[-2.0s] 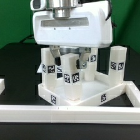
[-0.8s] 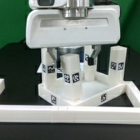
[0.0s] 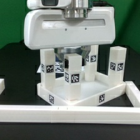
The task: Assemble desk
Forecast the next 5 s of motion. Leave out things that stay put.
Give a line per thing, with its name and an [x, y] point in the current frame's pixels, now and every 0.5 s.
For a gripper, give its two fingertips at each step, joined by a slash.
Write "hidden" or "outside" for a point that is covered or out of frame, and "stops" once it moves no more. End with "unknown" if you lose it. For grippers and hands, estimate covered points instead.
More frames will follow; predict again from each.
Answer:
white desk leg: [73, 77] [71, 77] [72, 78] [77, 78] [80, 79] [80, 79] [80, 79] [80, 79] [79, 79] [77, 79] [75, 79]
gripper: [67, 67]/[79, 66] [63, 68]/[76, 67] [64, 67]/[77, 68] [73, 67]/[82, 69] [72, 67]/[84, 69] [66, 67]/[94, 68] [67, 68]/[96, 67] [65, 69]/[89, 66] [69, 69]/[85, 66] [70, 69]/[82, 68] [69, 69]/[81, 69]

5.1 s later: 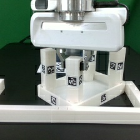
white desk leg: [74, 79] [77, 80] [78, 80] [78, 80] [78, 80] [78, 80] [78, 80] [78, 79] [80, 79] [79, 79] [73, 78]
gripper: [69, 68]/[81, 70] [72, 68]/[81, 70] [66, 67]/[90, 71] [65, 69]/[94, 70] [67, 71]/[94, 69] [67, 72]/[90, 68] [73, 71]/[84, 69] [70, 70]/[83, 70] [75, 69]/[86, 71] [77, 69]/[85, 71] [70, 67]/[75, 71]

